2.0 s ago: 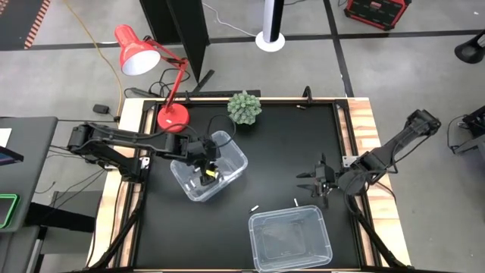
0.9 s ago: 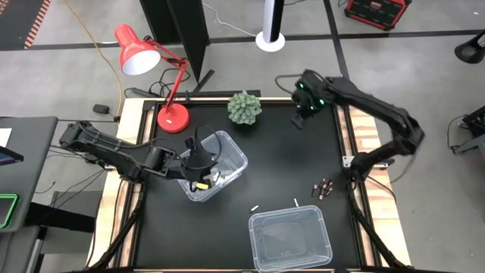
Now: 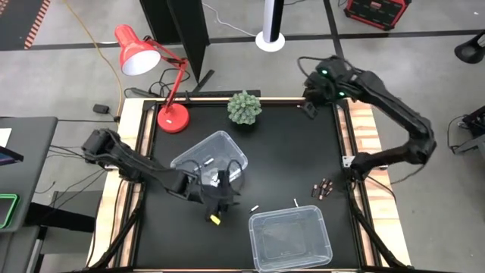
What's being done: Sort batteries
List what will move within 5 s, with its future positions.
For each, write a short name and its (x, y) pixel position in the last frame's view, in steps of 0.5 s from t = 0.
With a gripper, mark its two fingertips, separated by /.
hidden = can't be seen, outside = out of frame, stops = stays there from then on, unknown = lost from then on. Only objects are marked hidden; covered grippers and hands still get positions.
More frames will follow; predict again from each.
clear plastic bin with batteries: (208, 165) (208, 165) (208, 165) (212, 163) (212, 162) (212, 162) (211, 160) (210, 158) (208, 156) stops
silver and black battery: (254, 209) (254, 209) (254, 209) (254, 209) (254, 209) (254, 208) (250, 199) (245, 189) (245, 187) (247, 188) (245, 184)
robot's left gripper: (240, 196)/(239, 202) (243, 210)/(242, 217) (249, 206)/(249, 218) (250, 205)/(250, 216) (250, 202)/(250, 213) (250, 207)/(250, 211) (249, 209)/(249, 209) (249, 211)/(249, 211) (244, 196)/(244, 200) (244, 190)/(247, 199) (244, 186)/(247, 195)
robot's right gripper: (299, 104)/(303, 98) (308, 115)/(311, 108) (308, 121)/(311, 114) (307, 120)/(310, 112) stops

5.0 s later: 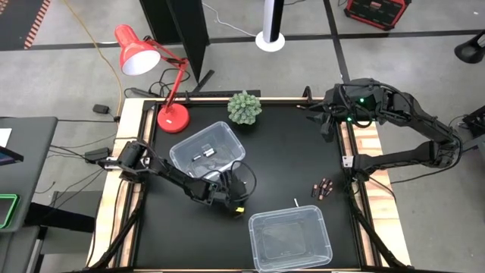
clear plastic bin with batteries: (207, 153) (206, 151) (206, 151) (206, 149) (205, 147) (204, 145) (203, 145) stops
robot's left gripper: (244, 186)/(247, 195) (243, 183)/(246, 192) (247, 178)/(248, 187) (243, 175)/(243, 183) (240, 184)/(240, 193) (237, 188)/(236, 196) (235, 183)/(235, 192) (230, 182)/(232, 190) (231, 184)/(234, 192) (235, 185)/(236, 190) (236, 188)/(237, 193)

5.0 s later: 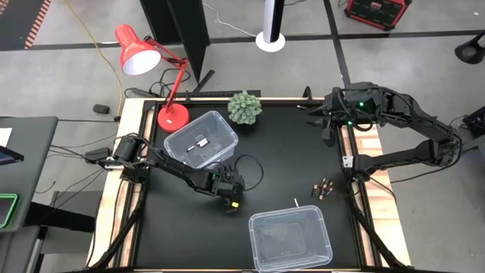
silver and black battery: hidden hidden hidden hidden (262, 152) (274, 135) (287, 122) (296, 114) (300, 111) stops
robot's left gripper: (236, 188)/(237, 193) (236, 191)/(236, 192) (237, 190)/(237, 191) (239, 191)/(239, 191) (236, 171)/(236, 171) (208, 141)/(208, 141) (210, 135)/(212, 138) (209, 135)/(211, 139) (209, 136)/(212, 140) (210, 136)/(212, 140) (213, 138)/(216, 142)
robot's right gripper: (306, 123)/(308, 115) (306, 123)/(308, 115) (306, 123)/(308, 115) (306, 123)/(308, 115) (306, 123)/(308, 115) (306, 123)/(308, 115) (296, 120)/(300, 114) (303, 106)/(308, 102) (309, 106)/(313, 102) (307, 107)/(311, 102) (313, 129)/(318, 124)

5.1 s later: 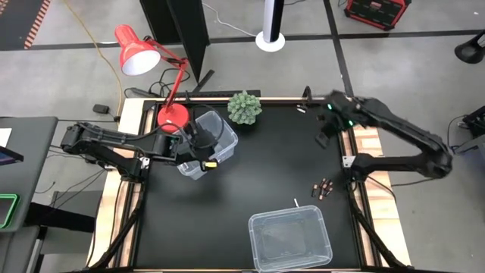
empty clear plastic bin: (289, 238) (289, 238) (289, 238) (289, 238) (289, 238) (289, 238) (287, 239) (281, 241) (274, 227) (266, 191) (255, 175)
robot's left gripper: (216, 138)/(218, 142) (233, 154)/(234, 159) (254, 184)/(252, 193) (259, 198)/(257, 207) (259, 205)/(257, 215) (260, 211)/(259, 220) (262, 213)/(260, 222) (261, 215)/(261, 217) (256, 199)/(255, 201) (237, 167)/(238, 169) (223, 161)/(224, 163)
robot's right gripper: (316, 136)/(320, 131) (323, 160)/(327, 155) (321, 163)/(324, 157) (323, 166)/(324, 160) (321, 166)/(323, 159) stops

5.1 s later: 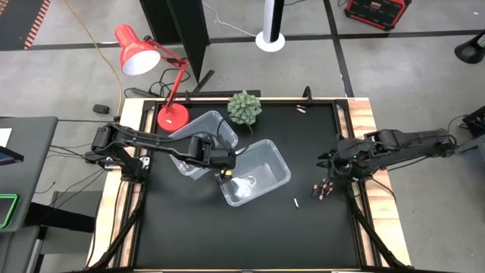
thin silver battery: (296, 203) (296, 203) (296, 203) (296, 203) (296, 203) (296, 201) (293, 194) (273, 171) (238, 135) (214, 129) (213, 143)
robot's left gripper: (220, 161)/(220, 163) (221, 155)/(225, 164) (226, 150)/(230, 162) (226, 150)/(231, 162) (226, 152)/(230, 164) (232, 153)/(236, 166) (235, 157)/(238, 170) (232, 159)/(234, 172) (212, 152)/(216, 166) (204, 144)/(208, 158) (204, 145)/(208, 159)
robot's right gripper: (316, 166)/(318, 159) (303, 176)/(306, 167) (296, 192)/(302, 183) (295, 207)/(301, 199) (298, 203)/(300, 200) (298, 202)/(299, 202) (296, 200)/(296, 200) (278, 173)/(278, 173) (236, 134)/(236, 133) (213, 130)/(214, 128) (221, 132)/(223, 119)

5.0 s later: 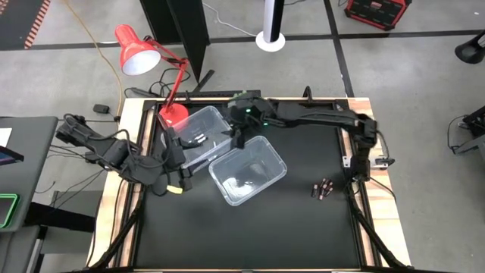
thin silver battery: (213, 143) (210, 142) (206, 141) stops
copper and black battery: (314, 190) hidden hidden hidden hidden hidden hidden hidden (287, 193) (279, 180) (269, 163)
robot's left gripper: (204, 145)/(208, 159) (215, 156)/(219, 169) (218, 149)/(223, 161) stops
robot's right gripper: (221, 132)/(223, 119) (267, 131)/(271, 117) (303, 166)/(311, 156) (310, 187)/(320, 181) (307, 196)/(318, 190) (309, 196)/(314, 193) (311, 195)/(311, 195) (305, 196)/(305, 195) (297, 200)/(297, 199) (274, 178)/(274, 177) (270, 166)/(272, 162)

